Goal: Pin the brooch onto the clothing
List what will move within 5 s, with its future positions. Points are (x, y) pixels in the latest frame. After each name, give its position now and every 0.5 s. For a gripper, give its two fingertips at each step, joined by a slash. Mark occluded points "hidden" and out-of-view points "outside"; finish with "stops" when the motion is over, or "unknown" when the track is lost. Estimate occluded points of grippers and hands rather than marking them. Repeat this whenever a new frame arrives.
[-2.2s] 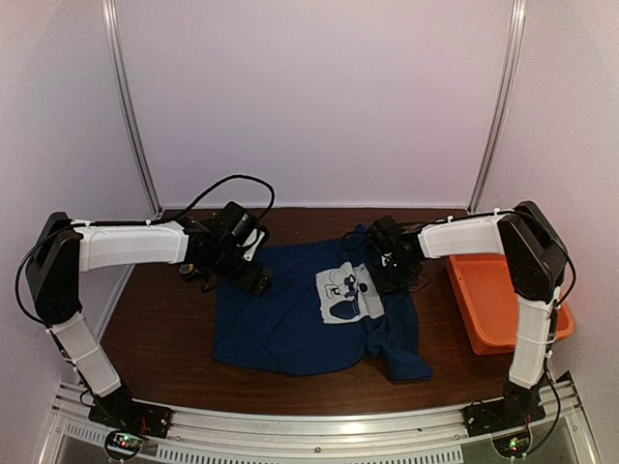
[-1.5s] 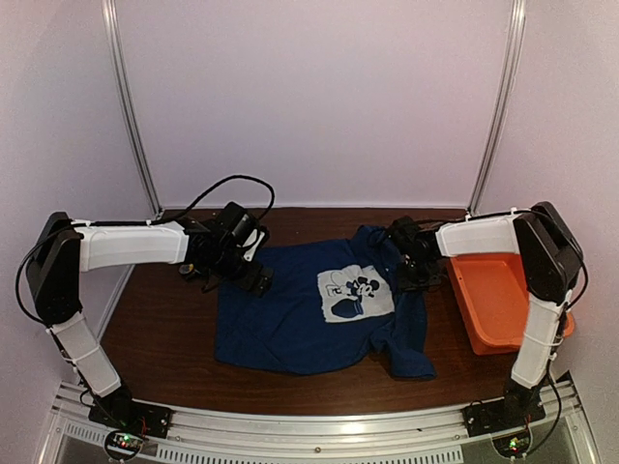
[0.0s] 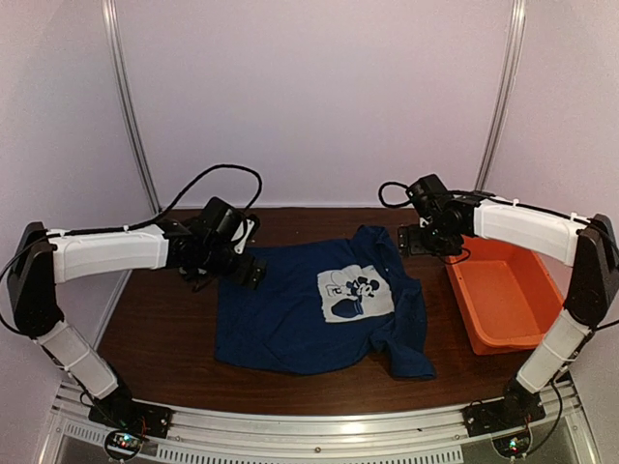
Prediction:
robot's left gripper: (231, 260)/(264, 274) (216, 242)/(251, 255) (152, 223)/(189, 231) (145, 237)/(177, 245) (156, 247)/(186, 258) (151, 250)/(182, 257) stops
robot's right gripper: (404, 248)/(441, 247) (402, 236)/(439, 235) (400, 223)/(438, 223) (403, 215)/(440, 214) (402, 216)/(439, 216) (402, 218)/(439, 217) (403, 219)/(440, 218) (407, 219)/(444, 218) (408, 219)/(445, 218) (413, 215)/(450, 215) (420, 205)/(458, 208)

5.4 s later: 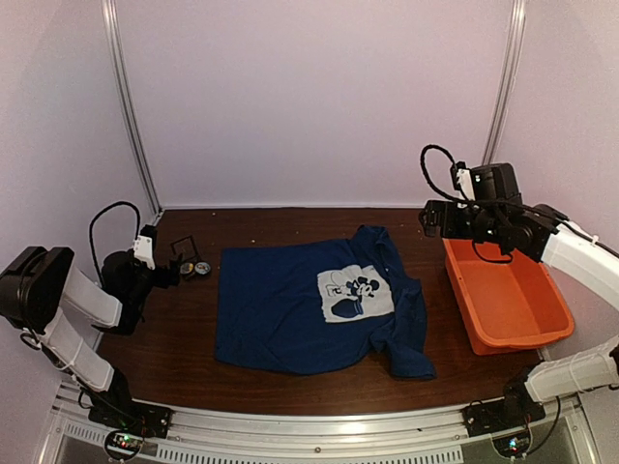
robot's left gripper: (149, 248)/(180, 255) (149, 248)/(180, 255) (149, 248)/(180, 255) (153, 214)/(183, 219) (161, 198)/(195, 204) (184, 244)/(215, 253) (191, 259)/(220, 268) (193, 258)/(219, 267) (193, 262)/(217, 271) stops
robot's right gripper: (420, 216)/(457, 219) (421, 208)/(457, 212) (420, 202)/(456, 206) (420, 212)/(456, 214) (423, 210)/(460, 211) (423, 209)/(460, 210) stops

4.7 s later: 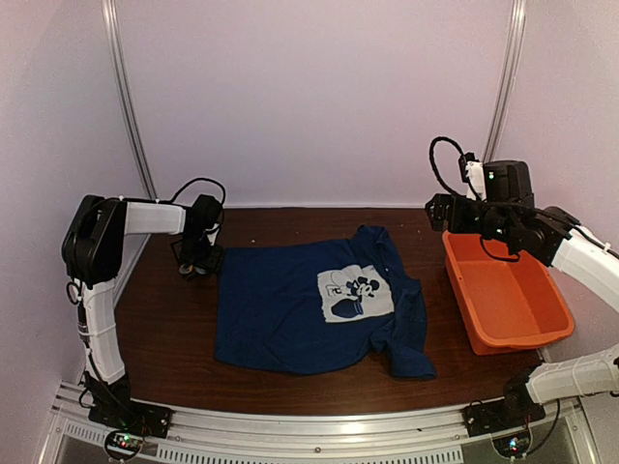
round brooch with white back: (202, 268) (202, 268) (202, 268) (202, 268) (202, 268) hidden hidden hidden hidden (314, 236) (310, 234)
robot's left gripper: (195, 263)/(216, 270) (196, 264)/(215, 270) (195, 264)/(214, 270) (196, 264)/(212, 269) (197, 265)/(211, 270) (198, 264)/(212, 268) (218, 252)/(232, 257) (274, 238)/(288, 244) (313, 234)/(320, 242) (313, 236)/(313, 248) (312, 231)/(310, 245)
robot's right gripper: (426, 206)/(464, 208) (427, 207)/(464, 208) (427, 206)/(464, 207) (427, 206)/(464, 207) (427, 206)/(464, 207) (427, 206)/(464, 207) (426, 207)/(464, 208) (418, 214)/(452, 217) (380, 221)/(403, 229) (333, 226)/(346, 241) (317, 236)/(319, 246)

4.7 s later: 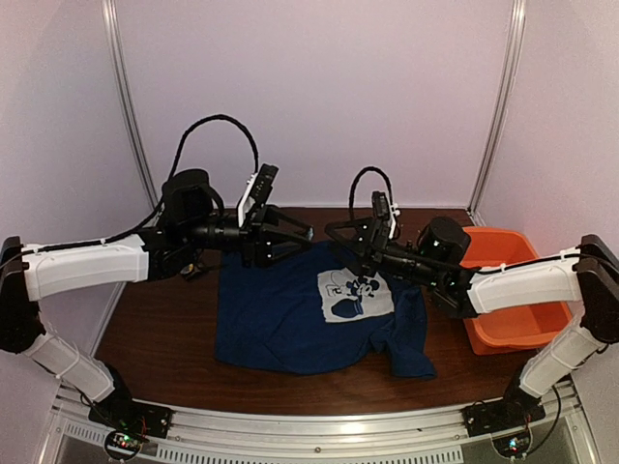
round brooch with white back: (310, 234) (310, 235) (310, 237) hidden hidden (322, 234) (335, 239) (328, 246) (325, 242) stops
robot's left gripper: (312, 231)/(310, 244) (312, 231)/(309, 245) (313, 233)/(309, 247) (312, 237)/(309, 251) (313, 236)/(309, 253) (305, 218)/(308, 247) (301, 225)/(317, 248) (306, 236)/(321, 254) (305, 236)/(320, 253) stops
robot's right gripper: (328, 226)/(328, 245) (311, 244)/(316, 248) (312, 232)/(304, 243) (305, 236)/(296, 249) (303, 239)/(297, 249) (318, 224)/(318, 230) (325, 233)/(335, 238) (318, 240)/(329, 245) (312, 239)/(323, 243) stops

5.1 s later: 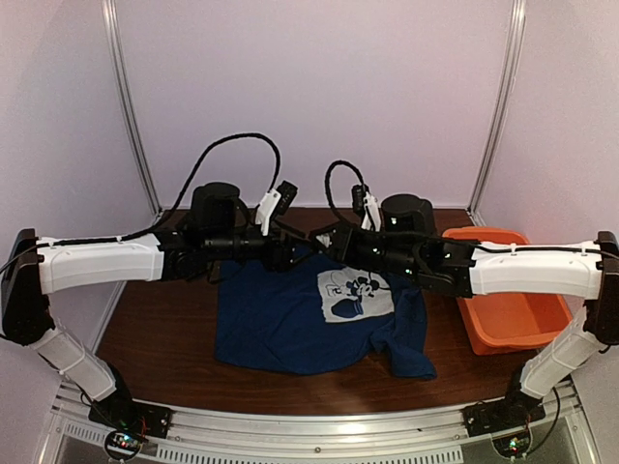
round brooch with white back: (323, 241) (322, 240) (317, 237) (310, 232) stops
robot's left gripper: (305, 237)/(318, 249) (311, 243)/(316, 247) (313, 246)/(314, 246) (304, 238)/(304, 238) stops
robot's right gripper: (311, 238)/(322, 243) (310, 238)/(322, 243) (302, 234)/(324, 242) (333, 236)/(349, 232) (313, 249)/(320, 241) (314, 243)/(319, 236) stops

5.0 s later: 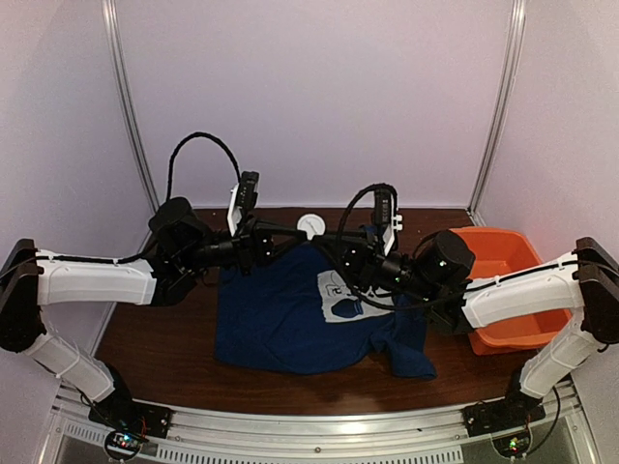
round brooch with white back: (310, 227) (310, 227) (310, 227) (310, 226) (311, 227) (314, 232) (323, 254) (320, 290) (325, 291) stops
robot's left gripper: (305, 234)/(305, 234) (305, 233)/(305, 234) (305, 233)/(305, 234) (305, 233)/(305, 233) (305, 234)/(305, 234) (305, 229)/(305, 247) (306, 219)/(313, 244) (316, 230)/(318, 259) (323, 251)/(319, 276) (330, 273)/(327, 288) (330, 282)/(329, 286)
robot's right gripper: (313, 239)/(314, 235) (311, 243)/(312, 238) (309, 244)/(310, 240) (310, 240)/(310, 240) (310, 239)/(310, 239) (317, 244)/(317, 244) (327, 267)/(327, 267) (331, 298)/(331, 298) (338, 299)/(338, 299) stops

